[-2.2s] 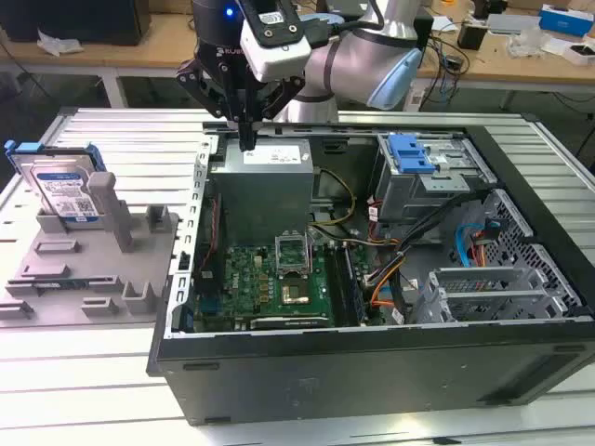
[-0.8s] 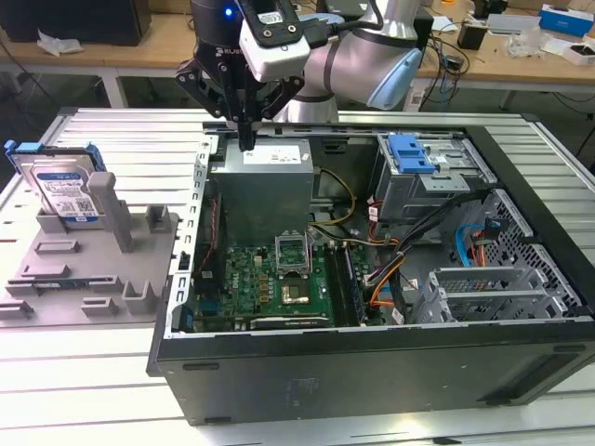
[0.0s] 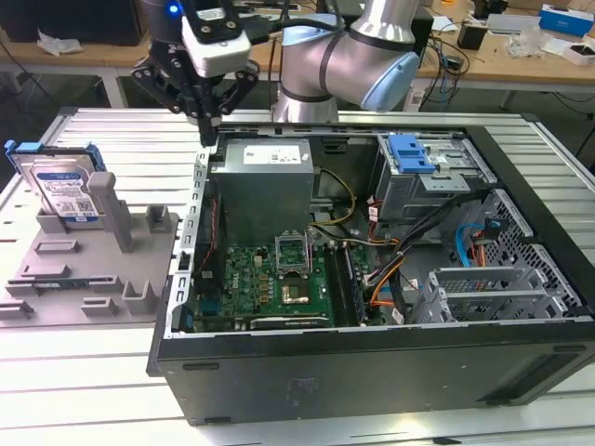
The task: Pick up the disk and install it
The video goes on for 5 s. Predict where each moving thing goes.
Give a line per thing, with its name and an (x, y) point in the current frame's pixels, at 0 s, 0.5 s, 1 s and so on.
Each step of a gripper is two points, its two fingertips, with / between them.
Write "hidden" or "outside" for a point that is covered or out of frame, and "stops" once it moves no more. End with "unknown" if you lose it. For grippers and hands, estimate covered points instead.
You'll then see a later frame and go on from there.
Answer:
gripper: (211, 142)/(211, 142) (191, 138)/(190, 138) (174, 134)/(174, 134) (156, 131)/(156, 131) (140, 128)/(139, 128) (119, 124)/(118, 124) (103, 123)/(102, 123) (87, 121)/(87, 121) (82, 121)/(81, 121) stops

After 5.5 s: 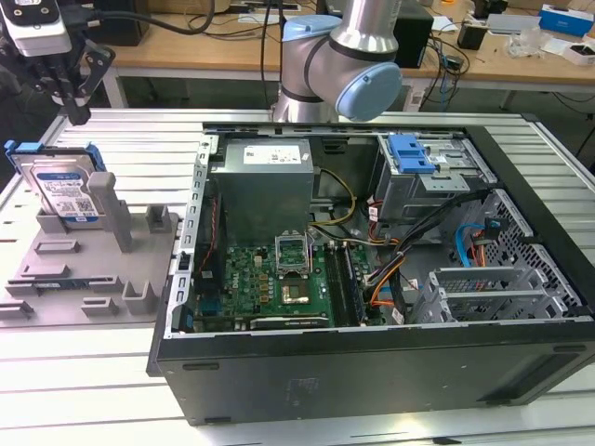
gripper: (81, 121)/(80, 121) (80, 121)/(80, 121) (80, 121)/(79, 121) (79, 122)/(78, 122) (78, 124)/(78, 124) (86, 124)/(69, 127) (95, 121)/(58, 129) (96, 121)/(60, 132) (95, 121)/(61, 133) (94, 122)/(62, 135) (93, 123)/(64, 138)

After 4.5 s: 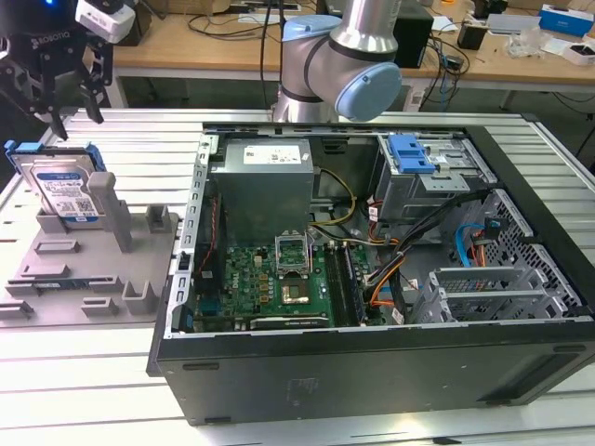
gripper: (94, 122)/(62, 135) (93, 123)/(64, 138) (92, 124)/(67, 141) (91, 127)/(70, 145) (93, 128)/(76, 147) (94, 128)/(79, 147) (94, 128)/(79, 147) (97, 123)/(83, 141) (95, 123)/(82, 141) (86, 123)/(73, 140) (72, 123)/(59, 141)

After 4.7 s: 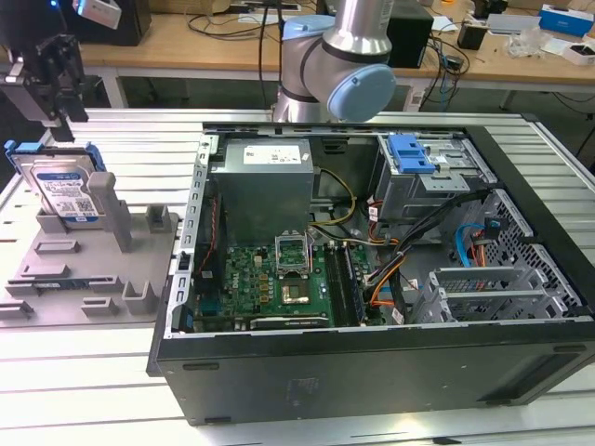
gripper: (80, 123)/(67, 140) (65, 124)/(51, 142) (48, 127)/(34, 145) (40, 132)/(25, 150) (38, 136)/(23, 155) (39, 137)/(24, 156) (39, 138)/(24, 157) (38, 141)/(24, 160) (39, 144)/(26, 163) (41, 148)/(28, 167) (43, 150)/(30, 170)

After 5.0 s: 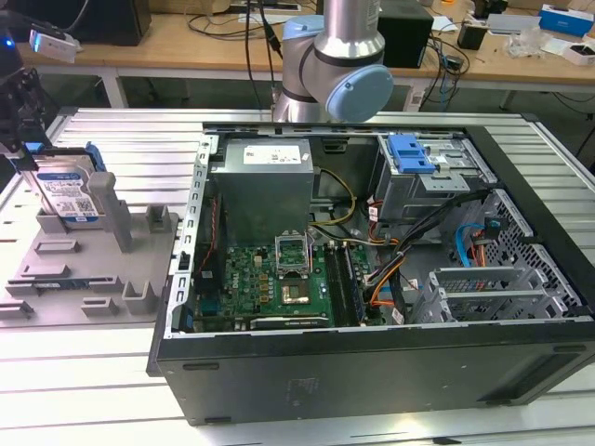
gripper: (43, 150)/(30, 170) (44, 152)/(31, 172) (45, 155)/(32, 174) (46, 156)/(33, 176) (47, 159)/(35, 178) (46, 163)/(38, 176) stops

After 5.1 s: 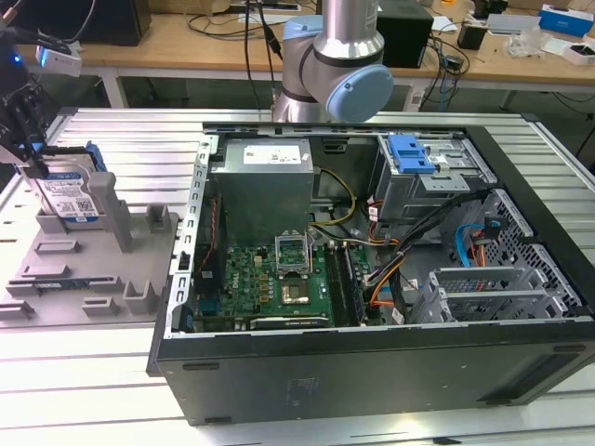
hard drive in blue caddy: (63, 188) (62, 185) (61, 182) (59, 176) (57, 171) (51, 155) (45, 136) (38, 117) (32, 102) (26, 87) (20, 73)
gripper: (46, 166)/(39, 177) (46, 165)/(39, 177) (43, 161)/(36, 173) (41, 157)/(34, 169) (38, 150)/(30, 161) (32, 139)/(24, 151) (24, 123)/(15, 134) (9, 96)/outside outside outside outside

